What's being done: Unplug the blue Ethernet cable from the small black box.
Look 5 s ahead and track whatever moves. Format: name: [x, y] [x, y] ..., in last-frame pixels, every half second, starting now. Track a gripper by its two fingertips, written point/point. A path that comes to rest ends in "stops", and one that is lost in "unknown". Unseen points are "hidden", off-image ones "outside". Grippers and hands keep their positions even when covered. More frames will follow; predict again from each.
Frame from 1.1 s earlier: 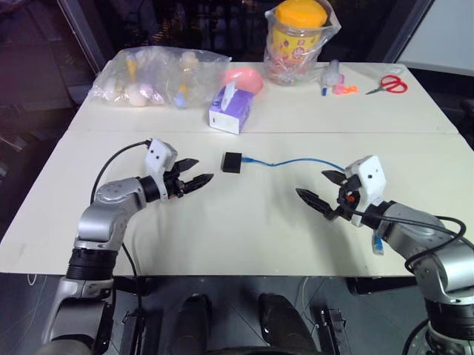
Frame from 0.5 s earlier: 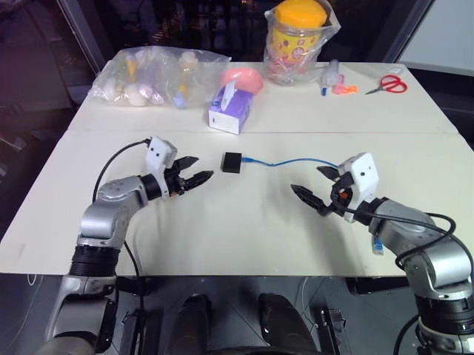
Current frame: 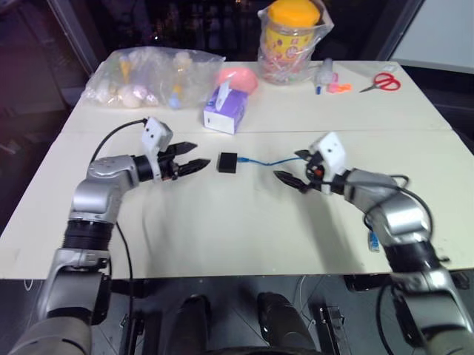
small black box: [227, 163] [224, 163] [226, 155] [229, 145] [233, 138] [239, 135] [254, 129] [259, 136] [260, 141] stops
blue Ethernet cable: [326, 175] [323, 174] [325, 171] [328, 167] [330, 166] [332, 165] [342, 159] [345, 163] [346, 167] stops
left gripper: [198, 145]/[211, 160] [184, 170]/[196, 186] [201, 158]/[209, 170] [222, 143]/[224, 150] [236, 132]/[234, 136] [241, 128]/[240, 133] [256, 119]/[254, 125] [260, 126]/[258, 132] [261, 131]/[259, 137] stops
right gripper: [294, 152]/[273, 172] [250, 156]/[237, 175] [250, 148]/[242, 160] [253, 137]/[250, 145] [260, 131]/[257, 139] [266, 130]/[262, 147] [269, 130]/[271, 142] [272, 126]/[274, 138] [274, 123]/[275, 134] [267, 127]/[270, 134] [273, 126]/[274, 132]

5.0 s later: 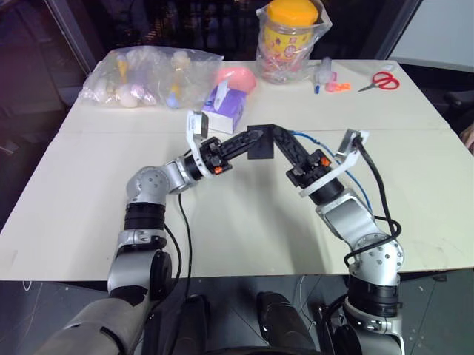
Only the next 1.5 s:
small black box: [260, 142] [259, 141] [264, 146] [272, 151]
blue Ethernet cable: [347, 169] [350, 169] [370, 176] [386, 185]
left gripper: [263, 132]/[260, 138] [261, 132]/[258, 138] [267, 138]/[266, 143] [276, 144]/[278, 150]
right gripper: [273, 126]/[274, 132] [276, 126]/[276, 132] [295, 135]/[295, 140] [313, 146]/[312, 150]

